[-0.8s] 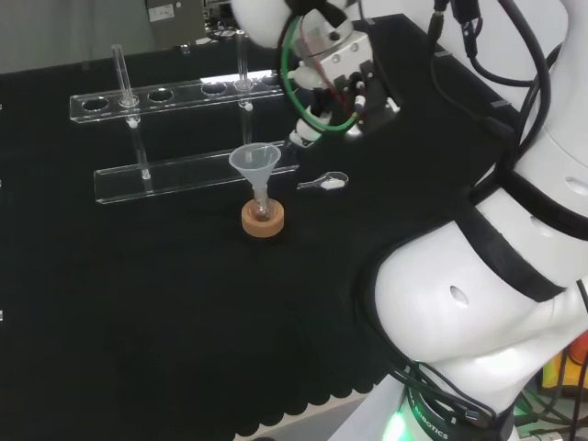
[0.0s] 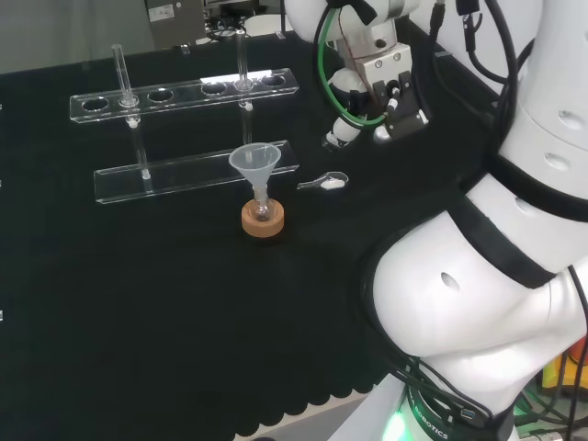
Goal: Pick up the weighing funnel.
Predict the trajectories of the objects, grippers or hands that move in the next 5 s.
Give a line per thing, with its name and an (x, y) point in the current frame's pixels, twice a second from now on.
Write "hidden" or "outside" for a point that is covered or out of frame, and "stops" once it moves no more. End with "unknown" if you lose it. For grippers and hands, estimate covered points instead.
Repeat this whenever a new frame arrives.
robot's hand: (335, 121) (344, 137) (342, 150) (342, 160) (343, 167) (343, 171) (334, 176) (334, 178) (335, 183) stops

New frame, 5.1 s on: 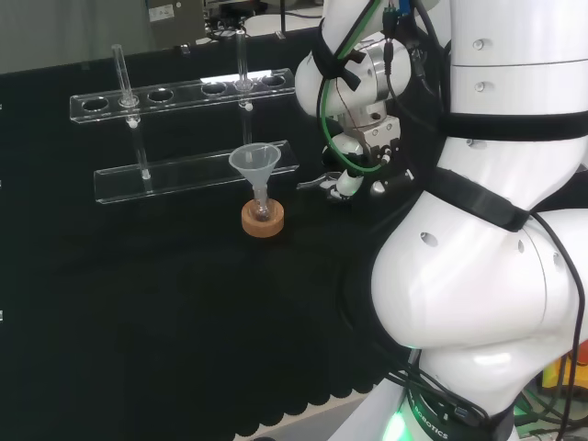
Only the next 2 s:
clear glass weighing funnel with white powder: (325, 180) (325, 180) (324, 180) (326, 174) (329, 168)
robot's hand: (333, 184) (332, 185) (330, 185) (334, 186) (340, 173)

